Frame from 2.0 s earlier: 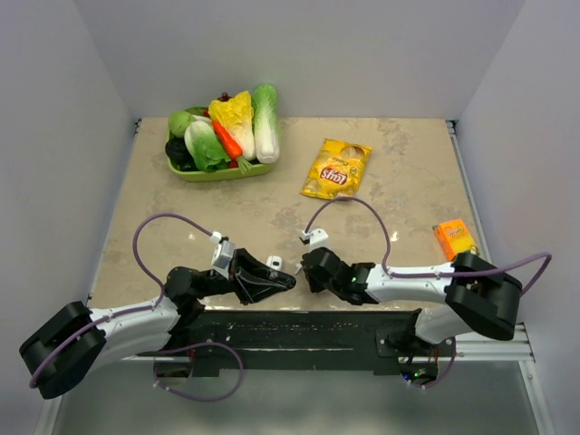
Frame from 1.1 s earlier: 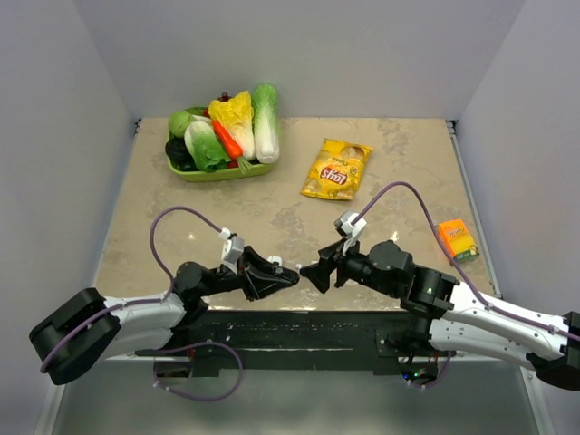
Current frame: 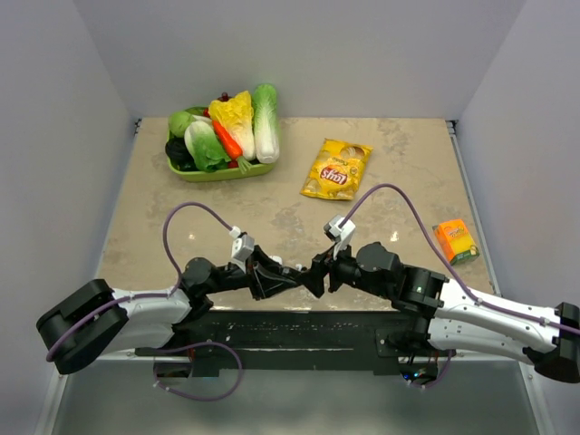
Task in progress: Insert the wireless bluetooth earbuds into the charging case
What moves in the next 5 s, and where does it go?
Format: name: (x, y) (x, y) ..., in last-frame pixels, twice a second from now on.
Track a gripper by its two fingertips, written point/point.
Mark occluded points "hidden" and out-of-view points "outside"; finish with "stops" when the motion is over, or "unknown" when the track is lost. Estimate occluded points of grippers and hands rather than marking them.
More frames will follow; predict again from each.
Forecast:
black charging case: (295, 275) (295, 281) (295, 284) (299, 280) (295, 272) (276, 253) (271, 234) (267, 238) (263, 248) (269, 254) (269, 254)
robot's left gripper: (297, 276)/(298, 284) (299, 284)/(298, 292) (298, 281)/(298, 290) (301, 279)/(301, 287) (303, 279)/(302, 283) (283, 251)/(284, 260) (273, 235)/(274, 243) (273, 242)/(273, 250) (270, 252)/(270, 261) (274, 256)/(274, 265) (274, 257)/(274, 265)
robot's right gripper: (297, 275)/(312, 259) (301, 262)/(320, 249) (293, 271)/(308, 253) (294, 270)/(310, 251) (293, 265)/(310, 250) (275, 252)/(289, 237) (271, 223)/(286, 209) (288, 225)/(304, 208) (304, 255)/(319, 247) (304, 273)/(311, 269) (298, 271)/(304, 267)

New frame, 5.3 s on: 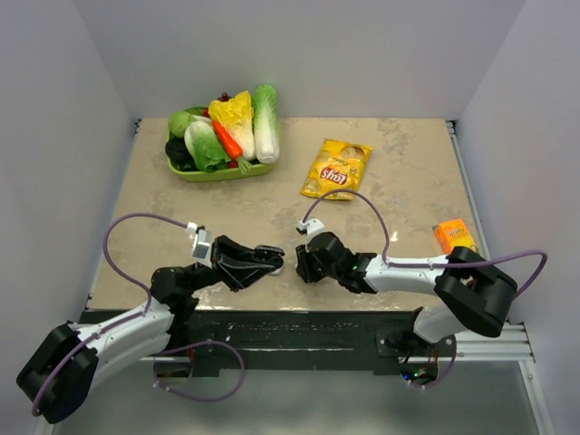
robot's right gripper: (297, 270)/(303, 267) (301, 267)/(309, 264) (303, 267)/(310, 264) (307, 264)/(310, 263) (310, 263)/(310, 263) (311, 263)/(315, 262) (308, 262)/(319, 258) (302, 276)/(312, 270) (299, 278)/(309, 271) (300, 273)/(312, 266) (310, 271)/(317, 267)

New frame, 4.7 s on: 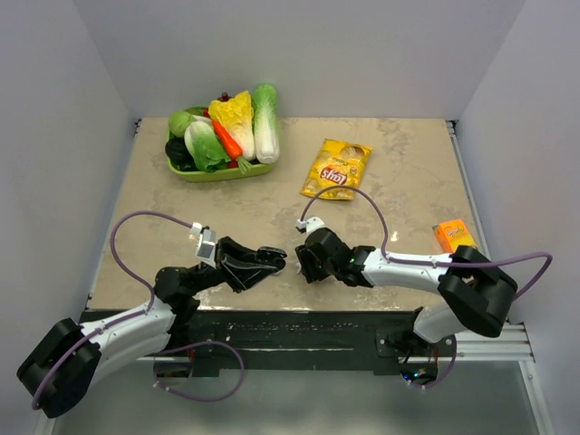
black charging case: (273, 256) (273, 256) (273, 256) (273, 257) (273, 257) (269, 252) (284, 249) (296, 256) (301, 265) stops
black earbud: hidden hidden hidden hidden hidden (323, 236) (316, 256) hidden hidden hidden hidden
robot's left gripper: (277, 259)/(277, 267) (277, 258)/(277, 267) (277, 259)/(277, 267) (277, 260)/(278, 268) (278, 260)/(279, 268) (273, 257)/(274, 266) (292, 247)/(293, 255) (301, 264)/(300, 272) (306, 270)/(305, 279) stops
robot's right gripper: (303, 271)/(315, 265) (311, 271)/(317, 268) (309, 271)/(318, 267) (311, 267)/(320, 263) (316, 265)/(317, 265) (322, 235)/(322, 235) (317, 258)/(318, 258) (307, 263)/(307, 263) (301, 267)/(301, 266) stops

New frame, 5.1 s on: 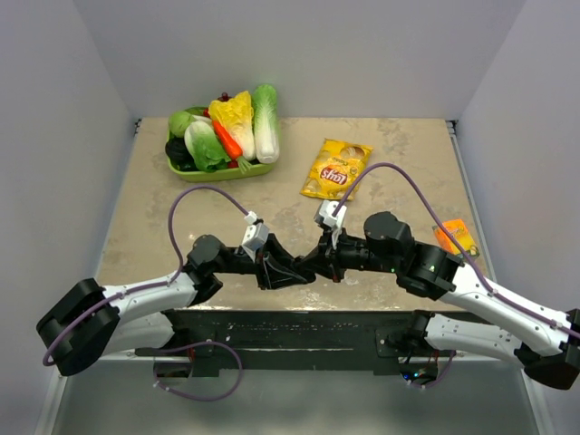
black charging case: (303, 267) (302, 261) (304, 265) (299, 259) (293, 250) (265, 201) (259, 210) (254, 213) stops
robot's left gripper: (309, 271)/(307, 280) (309, 268)/(308, 277) (307, 268)/(306, 276) (302, 262)/(302, 270) (301, 253)/(302, 262) (269, 203)/(275, 204) (262, 213)/(268, 213) (257, 213)/(264, 212) (230, 219)/(254, 212) (199, 194)/(228, 184) (210, 183)/(240, 183)
robot's right gripper: (300, 263)/(300, 263) (296, 269)/(301, 258) (308, 238)/(313, 232) (302, 244)/(302, 244) (310, 242)/(312, 241) (318, 259)/(324, 256) (312, 253)/(320, 249) (312, 253)/(321, 248) (311, 254)/(327, 246) (295, 231)/(327, 221) (327, 170)/(360, 170)

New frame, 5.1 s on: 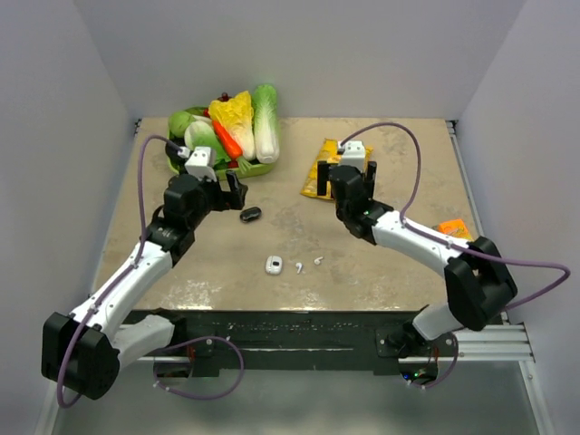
white charging case: (274, 265) (274, 265) (274, 265) (274, 265) (274, 265) (274, 265) (274, 264) (281, 259) (288, 256) (289, 256) hidden
robot's left gripper: (216, 184)/(246, 187) (228, 209)/(255, 210) (248, 244)/(268, 245) (253, 262)/(275, 264) (257, 257)/(280, 259) (264, 269)/(264, 269) (269, 275)/(269, 275) (271, 265)/(271, 265) (277, 253)/(277, 253) (259, 240)/(280, 243) (272, 237)/(299, 248)
robot's right gripper: (327, 176)/(359, 176) (310, 212)/(343, 205) (303, 238)/(331, 227) (304, 246)/(330, 235) (306, 247)/(333, 235) (309, 247)/(336, 235) (310, 248)/(337, 237) stops

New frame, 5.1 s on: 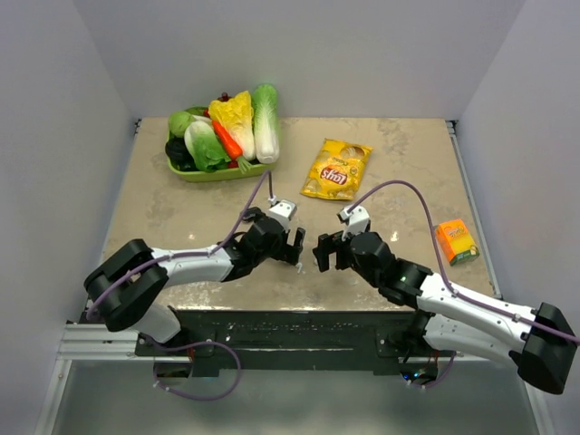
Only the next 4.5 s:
robot's left gripper: (275, 236)/(301, 248) (278, 243)/(300, 254) (280, 246)/(301, 257) (281, 247)/(299, 256) (274, 250)/(290, 257) (268, 240)/(283, 250) (285, 263)/(293, 279) (291, 258)/(299, 276) (284, 211)/(298, 221) (285, 219)/(300, 226)
robot's right gripper: (314, 250)/(341, 239) (318, 246)/(345, 236) (318, 246)/(346, 236) (318, 245)/(347, 235) (319, 246)/(348, 237) (312, 233)/(341, 224) (305, 241)/(334, 228) (303, 249)/(330, 236) (310, 245)/(339, 235) (311, 245)/(341, 235)

